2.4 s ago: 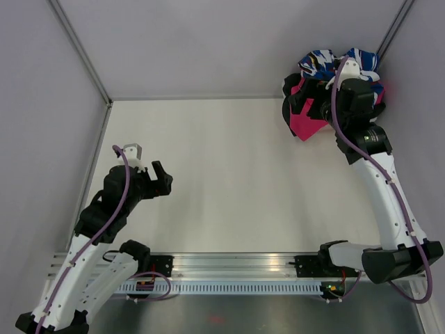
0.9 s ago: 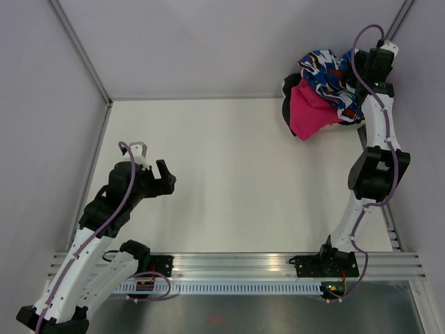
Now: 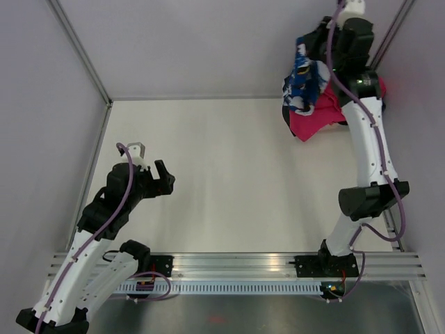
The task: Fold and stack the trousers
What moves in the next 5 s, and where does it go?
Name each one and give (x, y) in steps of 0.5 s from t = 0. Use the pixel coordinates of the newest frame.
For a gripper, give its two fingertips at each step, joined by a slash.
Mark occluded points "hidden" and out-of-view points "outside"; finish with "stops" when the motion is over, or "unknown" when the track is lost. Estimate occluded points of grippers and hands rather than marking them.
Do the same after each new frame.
blue patterned trousers: (311, 72) (236, 117) (207, 157) (210, 160) (210, 160) (213, 166) (234, 204) (241, 216) (241, 216) (241, 212) (231, 197)
robot's left gripper: (149, 180)/(173, 177) (122, 186)/(146, 176) (127, 184)/(151, 175) (162, 162)/(184, 154) (199, 129)/(219, 124) (219, 147)/(219, 147) (212, 190)/(232, 198) (184, 171)/(206, 167) (220, 170)/(241, 169) (224, 168)/(224, 168) (154, 86)/(154, 86)
robot's right gripper: (305, 37)/(305, 37) (223, 121)/(223, 121) (255, 189)/(261, 187) (245, 153)/(269, 149) (272, 145)/(294, 149) (281, 144)/(304, 149) (276, 146)/(299, 151) (275, 186)/(296, 190) (272, 206)/(288, 210) (279, 186)/(279, 186) (319, 120)/(319, 120)

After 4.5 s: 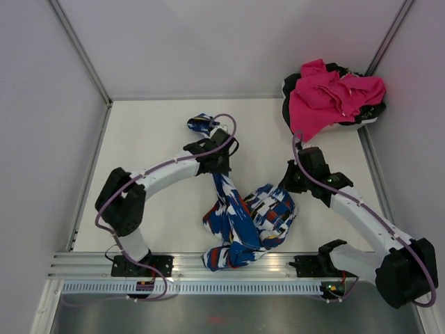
blue patterned trousers: (241, 212) (231, 197) (224, 193) (209, 210) (204, 214) (202, 214) (200, 212) (201, 209) (209, 200) (217, 193) (220, 178)
robot's left gripper: (224, 168)/(224, 168) (154, 86)/(154, 86) (160, 177)/(160, 177) (164, 163)/(164, 163) (167, 179)/(167, 179) (156, 188)/(172, 183) (125, 198)/(144, 181) (111, 220)/(119, 196) (110, 237)/(113, 215) (109, 226)/(109, 226) (60, 169)/(60, 169)
robot's right gripper: (279, 186)/(279, 186) (319, 120)/(319, 120) (336, 172)/(336, 172) (329, 167)/(330, 167) (270, 187)/(284, 192) (254, 196)/(266, 199) (255, 197)/(263, 198) (259, 190)/(259, 190) (281, 160)/(281, 160) (284, 163)/(284, 163) (310, 129)/(310, 129)

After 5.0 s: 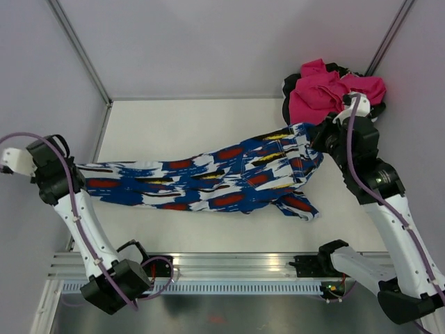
blue patterned trousers: (220, 177) (228, 161) (248, 164) (251, 188) (254, 185) (250, 157) (235, 154) (236, 174) (238, 167) (247, 193) (257, 184)
robot's left gripper: (60, 168)/(60, 168) (64, 130)/(64, 130) (85, 131)/(85, 131) (106, 153)/(106, 153) (101, 134)/(101, 134) (100, 110)/(100, 110) (106, 122)/(106, 122) (126, 155)/(126, 155) (99, 133)/(99, 133) (92, 125)/(92, 125) (109, 133)/(109, 133)
robot's right gripper: (310, 128)/(310, 128) (337, 114)/(337, 114) (385, 146)/(385, 146) (324, 162)/(324, 162) (364, 136)/(364, 136) (346, 96)/(346, 96) (342, 130)/(342, 130) (330, 168)/(330, 168) (361, 148)/(361, 148) (375, 148)/(375, 148) (341, 139)/(341, 139)

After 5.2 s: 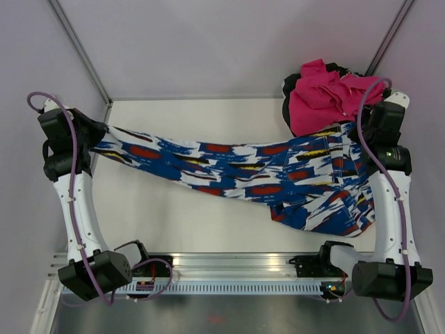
blue patterned trousers: (260, 175) (271, 163) (277, 158) (277, 158) (277, 158) (269, 153) (254, 153) (257, 160) (252, 160) (238, 154) (234, 170)
robot's left gripper: (104, 124)/(104, 124) (118, 156)/(131, 139) (188, 179)/(202, 170) (256, 201)/(272, 193) (281, 197)/(285, 193) (252, 184)/(252, 184) (196, 192)/(221, 186) (166, 202)/(185, 189) (191, 196)/(191, 196) (118, 171)/(123, 165) (121, 190)/(141, 172)
robot's right gripper: (357, 127)/(357, 127) (353, 100)/(353, 100) (357, 100)/(357, 100) (357, 99)/(357, 99) (356, 101)/(356, 101) (361, 99)/(361, 99) (366, 103)/(366, 103) (362, 114)/(362, 114) (362, 115)/(362, 115) (358, 123)/(358, 123) (354, 134)/(354, 134)

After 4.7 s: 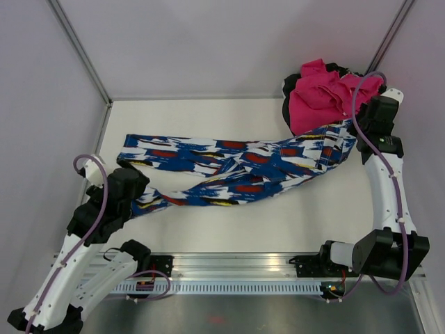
blue patterned trousers: (236, 168) (232, 172) (231, 173) (234, 172) (239, 174) (241, 180) (242, 176) (243, 171) (247, 175) (251, 182) (252, 188)
robot's left gripper: (120, 189)/(138, 171) (132, 195)/(151, 178) (154, 199)/(157, 197) (137, 182)/(137, 182) (131, 188)/(136, 184) (155, 171)/(174, 161) (241, 195)/(258, 201) (249, 196)/(257, 198) (263, 208)/(264, 208) (260, 224)/(261, 225) (255, 197)/(260, 200)
robot's right gripper: (357, 124)/(357, 124) (351, 139)/(351, 139) (350, 139)/(350, 139) (358, 140)/(358, 140) (364, 129)/(364, 129) (342, 132)/(342, 132) (348, 113)/(348, 113) (349, 105)/(349, 105) (345, 103)/(345, 103) (350, 114)/(350, 114) (333, 126)/(333, 126)

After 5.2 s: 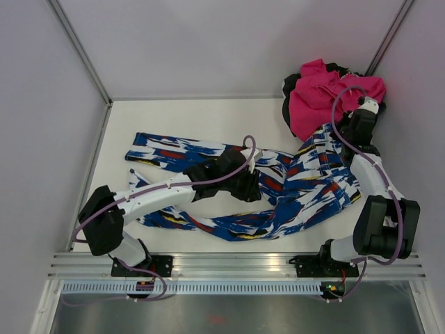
blue patterned trousers: (252, 188) (252, 190) (249, 188) (244, 184) (242, 182) (242, 182) (242, 182) (241, 182) (243, 183) stops
robot's left gripper: (255, 195)/(261, 198) (244, 160)/(260, 162) (237, 168)/(246, 167) (202, 163)/(209, 160) (203, 158)/(212, 155) (191, 141)/(212, 134) (187, 170)/(207, 165) (184, 177)/(204, 172) (180, 166)/(202, 163) (185, 170)/(205, 167) (206, 162)/(215, 160)
robot's right gripper: (335, 127)/(335, 127) (351, 148)/(351, 148) (347, 152)/(347, 152) (334, 150)/(334, 150) (322, 132)/(341, 141) (357, 151)/(374, 170) (350, 185)/(359, 201) (351, 192)/(351, 192) (363, 164)/(381, 181) (344, 170)/(362, 186) (324, 155)/(341, 166)

